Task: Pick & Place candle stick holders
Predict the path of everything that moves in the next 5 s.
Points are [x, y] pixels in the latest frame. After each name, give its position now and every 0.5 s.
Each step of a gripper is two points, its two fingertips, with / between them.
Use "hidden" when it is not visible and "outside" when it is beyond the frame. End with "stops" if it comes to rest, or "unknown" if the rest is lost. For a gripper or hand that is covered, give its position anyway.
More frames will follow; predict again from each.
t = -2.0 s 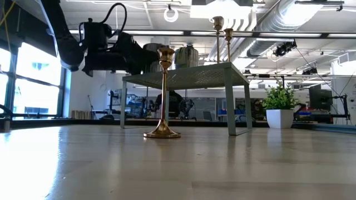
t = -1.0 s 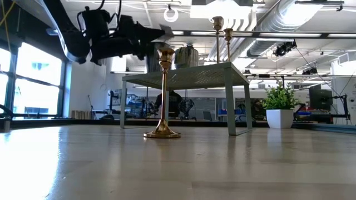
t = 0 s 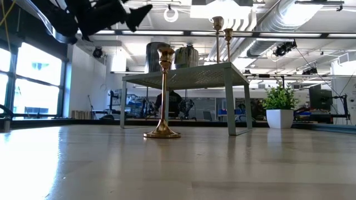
tall brass candlestick holder: [164, 93] [164, 93] [164, 93] [164, 93] [164, 93] [164, 93] [164, 93] [164, 93] [164, 93] [165, 92] [174, 58]
robot's left gripper: [153, 5]/outside [139, 2]/outside [146, 14]/outside [157, 46]/[136, 28] [158, 58]/[142, 41] [169, 65]/[153, 51] [174, 66]/[163, 54] [178, 66]/[168, 55] [177, 64]/[170, 57] [175, 62]/[172, 60] [187, 28]/[184, 24]

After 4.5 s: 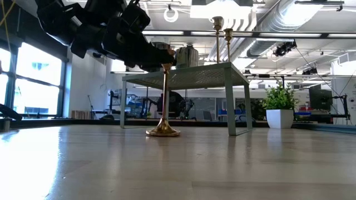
tall brass candlestick holder: [165, 92] [174, 58] [183, 24] [190, 8] [195, 21] [199, 33] [200, 37] stops
robot's left gripper: [175, 62]/[172, 60] [187, 28]/[184, 24] outside outside [203, 11]/[203, 6] [202, 16]/[202, 5] [200, 16]/[202, 6] outside outside outside outside

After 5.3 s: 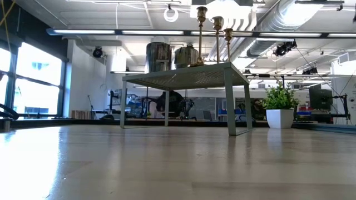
robot's left gripper: outside outside [77, 12]/[77, 12] [76, 32]/[76, 32] [75, 37]/[75, 37] [77, 40]/[77, 40] [77, 40]/[77, 40] [78, 41]/[78, 41] [92, 53]/[92, 53] [97, 72]/[97, 72] [96, 71]/[96, 71]
robot's right gripper: outside outside outside [329, 11]/[329, 11] [304, 19]/[303, 19] [303, 31]/[303, 31] [305, 24]/[305, 24] [314, 17]/[314, 17] [311, 28]/[311, 28] stops

